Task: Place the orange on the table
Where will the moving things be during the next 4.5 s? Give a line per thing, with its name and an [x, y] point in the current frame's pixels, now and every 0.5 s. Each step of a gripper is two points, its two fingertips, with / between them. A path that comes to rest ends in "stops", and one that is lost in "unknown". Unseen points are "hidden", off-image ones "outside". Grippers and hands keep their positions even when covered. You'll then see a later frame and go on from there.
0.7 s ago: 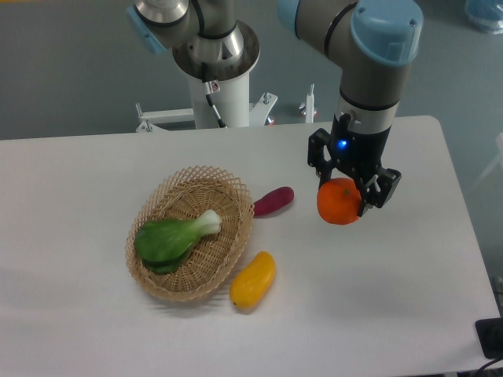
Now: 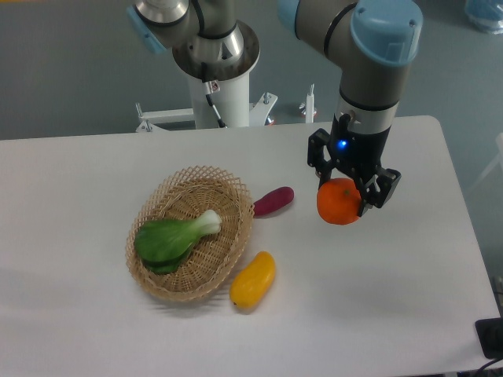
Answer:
orange: [340, 201] [337, 217] [335, 233] [332, 242] [326, 245] [312, 245] [303, 244] [301, 243] stops
gripper: [358, 212]/[325, 191] [350, 218]/[318, 197] [355, 243]/[323, 222] [345, 258]/[316, 237] [344, 255]/[319, 235] [327, 254]/[304, 234] [318, 252]/[296, 232] [314, 252]/[291, 231] [319, 254]/[288, 227] [322, 254]/[291, 227]

